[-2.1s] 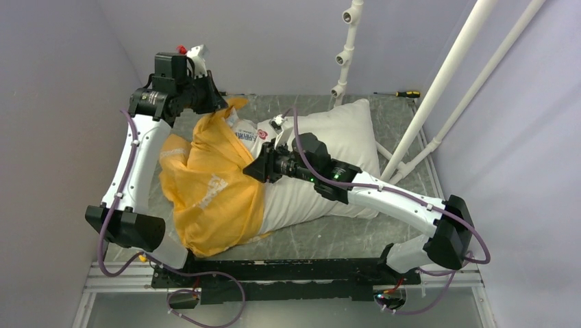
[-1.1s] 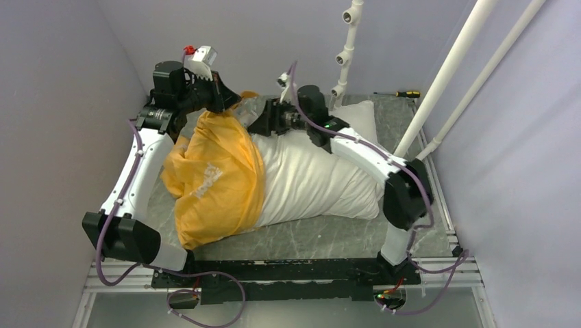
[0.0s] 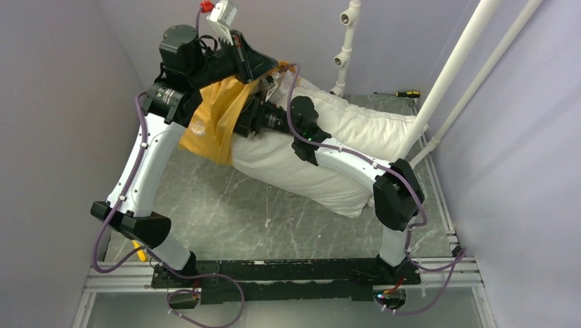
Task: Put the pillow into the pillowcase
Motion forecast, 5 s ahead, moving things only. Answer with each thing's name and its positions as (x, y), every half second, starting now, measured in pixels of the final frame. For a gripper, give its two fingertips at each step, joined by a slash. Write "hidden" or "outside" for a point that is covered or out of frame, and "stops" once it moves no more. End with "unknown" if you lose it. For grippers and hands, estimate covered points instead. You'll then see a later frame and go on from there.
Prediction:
white pillow: (307, 143) (307, 146) (307, 146) (302, 145) (269, 166) (265, 175) (265, 179) (266, 168) (268, 156) (269, 146) (266, 134)
orange pillowcase: (221, 113) (218, 137) (218, 138) (218, 138) (207, 112) (221, 112) (205, 134) (208, 134) (209, 125) (204, 125) (201, 125)
robot's left gripper: (279, 63)/(279, 63) (251, 93)/(251, 93) (251, 85)/(251, 85) (251, 90)/(251, 90) (286, 85)/(286, 85) (289, 93)/(289, 93) (291, 114)/(296, 116) (221, 115)/(249, 120) (228, 190)/(246, 178) (258, 170)/(258, 170) (245, 121)/(245, 121)
robot's right gripper: (218, 124)/(224, 119) (272, 155)/(292, 152) (314, 178)/(341, 182) (313, 169)/(314, 169) (264, 183)/(265, 183) (255, 178)/(256, 178) (250, 168)/(250, 168) (260, 140)/(260, 140) (258, 124)/(259, 125) (262, 120)/(263, 121) (302, 91)/(319, 89)

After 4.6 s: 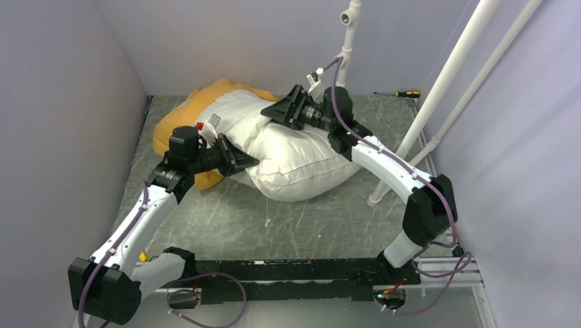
white pillow: (270, 143) (264, 131) (259, 118) (255, 109) (251, 100) (245, 92) (245, 92) (247, 92) (251, 91) (248, 88) (245, 88)
orange pillowcase: (203, 125) (200, 125) (196, 126) (194, 129) (196, 136) (199, 142) (199, 143) (201, 149) (203, 151) (200, 150) (197, 149)
robot's left gripper: (258, 161)/(258, 161) (237, 109)/(237, 109) (227, 99)/(227, 99) (223, 121)/(223, 121) (212, 127)/(223, 118) (190, 163)/(212, 153) (180, 146)/(207, 151) (215, 92)/(236, 115) (236, 82)/(237, 83) (213, 70)/(214, 70) (200, 76)/(200, 77)
robot's right gripper: (262, 111)/(269, 118) (314, 108)/(328, 101) (286, 151)/(300, 159) (273, 123)/(280, 129) (272, 112)/(272, 113) (269, 89)/(269, 89) (267, 93)/(267, 93) (267, 94)/(267, 94) (277, 96)/(296, 101) (280, 159)/(295, 167) (240, 161)/(251, 172)

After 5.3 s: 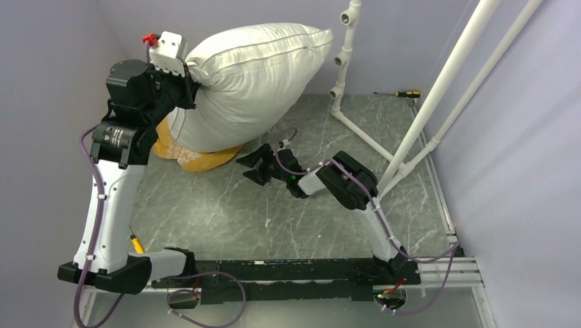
white pillow: (243, 89) (243, 92) (241, 92) (240, 92) (232, 91) (218, 93) (239, 119) (264, 136) (237, 161) stops
orange pillowcase: (194, 148) (188, 148) (186, 147) (187, 147) (218, 155) (249, 163) (303, 162) (346, 152) (328, 154) stops
robot's left gripper: (197, 80)/(198, 80) (194, 84)/(195, 84) (192, 77)/(193, 77) (195, 77)/(196, 77) (184, 87)/(184, 87) (189, 98)/(190, 98) (196, 105)/(197, 105) (216, 129)/(217, 129) (225, 160)/(225, 160) (228, 179)/(228, 179) (228, 176)/(228, 176)
robot's right gripper: (238, 161)/(245, 173) (228, 150)/(230, 160) (220, 158)/(224, 168) (216, 159)/(216, 159) (252, 153)/(252, 153) (265, 135)/(266, 135) (268, 83)/(268, 83) (246, 71)/(247, 71) (225, 123)/(226, 123) (237, 134)/(258, 134) (315, 156)/(329, 157)

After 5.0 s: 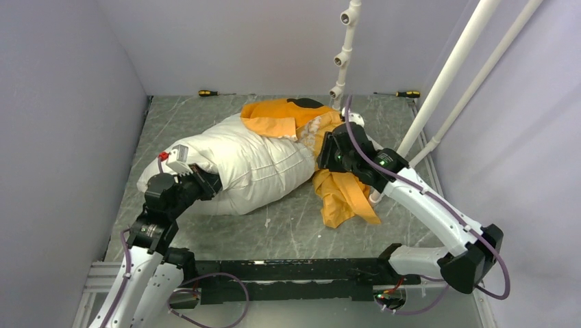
white pillow: (240, 165) (241, 164) (242, 162) (249, 165) (249, 162) (242, 159) (239, 158) (235, 156) (224, 163) stops
orange pillowcase: (328, 152) (328, 151) (328, 150) (337, 150) (337, 150) (334, 148) (335, 145) (328, 143) (319, 163) (315, 160) (312, 154)
robot's left gripper: (228, 177)/(228, 176) (226, 179)/(227, 179) (224, 180)/(225, 180) (217, 160)/(217, 160) (197, 156)/(211, 152) (214, 130)/(238, 138) (270, 147)/(270, 147) (262, 132)/(262, 132) (243, 137)/(243, 137) (236, 142)/(236, 142) (236, 141)/(236, 141)
robot's right gripper: (318, 159)/(331, 161) (314, 161)/(324, 163) (320, 158)/(321, 158) (309, 137)/(309, 137) (295, 138)/(295, 138) (286, 124)/(286, 124) (281, 124)/(281, 124) (249, 121)/(250, 121) (237, 130)/(244, 132) (275, 144)/(299, 140) (327, 191)/(351, 188)

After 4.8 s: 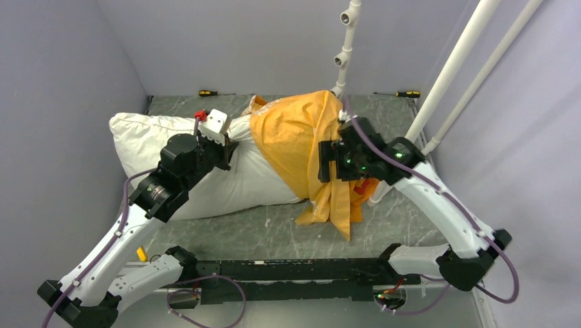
white pillow: (222, 162) (222, 161) (216, 162) (215, 160) (218, 156) (220, 154) (220, 154) (221, 153) (229, 148) (231, 138) (229, 134)
orange pillowcase: (312, 156) (311, 150) (304, 140) (302, 136) (303, 135) (305, 131) (306, 127) (307, 130) (315, 147) stops
robot's left gripper: (236, 141)/(236, 141) (233, 140)/(233, 140) (223, 139)/(223, 139) (221, 139)/(221, 139) (225, 133)/(225, 133) (231, 130)/(231, 130) (231, 129)/(231, 129) (230, 127)/(230, 127) (234, 124)/(234, 124) (227, 104)/(253, 114) (244, 177)/(264, 176)
robot's right gripper: (320, 176)/(349, 173) (341, 171)/(342, 171) (358, 111)/(359, 111) (357, 81)/(384, 75) (349, 114)/(382, 112) (298, 204)/(316, 196) (296, 186)/(302, 185) (295, 188)/(295, 187) (270, 176)/(271, 176) (281, 142)/(282, 142) (281, 151)/(281, 151)

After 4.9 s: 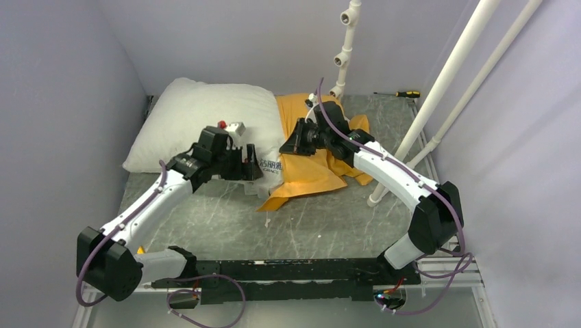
white pillow: (229, 134) (233, 135) (241, 137) (245, 138) (246, 139) (245, 137) (244, 135) (244, 133) (245, 132) (245, 130) (242, 128)
orange pillowcase: (315, 147) (318, 147) (323, 151) (326, 155) (329, 151) (328, 150) (325, 149) (324, 149) (325, 151) (322, 152) (313, 151)
robot's left gripper: (242, 174)/(262, 174) (275, 162)/(275, 162) (292, 159)/(292, 159) (291, 161)/(291, 161) (291, 158)/(291, 158) (289, 159)/(289, 159) (288, 159)/(288, 159) (284, 151)/(284, 151) (239, 144)/(264, 148) (233, 181)/(249, 170) (248, 153)/(248, 153)
robot's right gripper: (281, 150)/(281, 150) (278, 148)/(278, 149) (270, 144)/(271, 144) (280, 158)/(301, 159) (308, 198)/(325, 200) (298, 186)/(308, 192) (296, 184)/(297, 185) (260, 171)/(260, 171) (277, 177)/(277, 177) (279, 179)/(279, 179) (262, 158)/(263, 158)

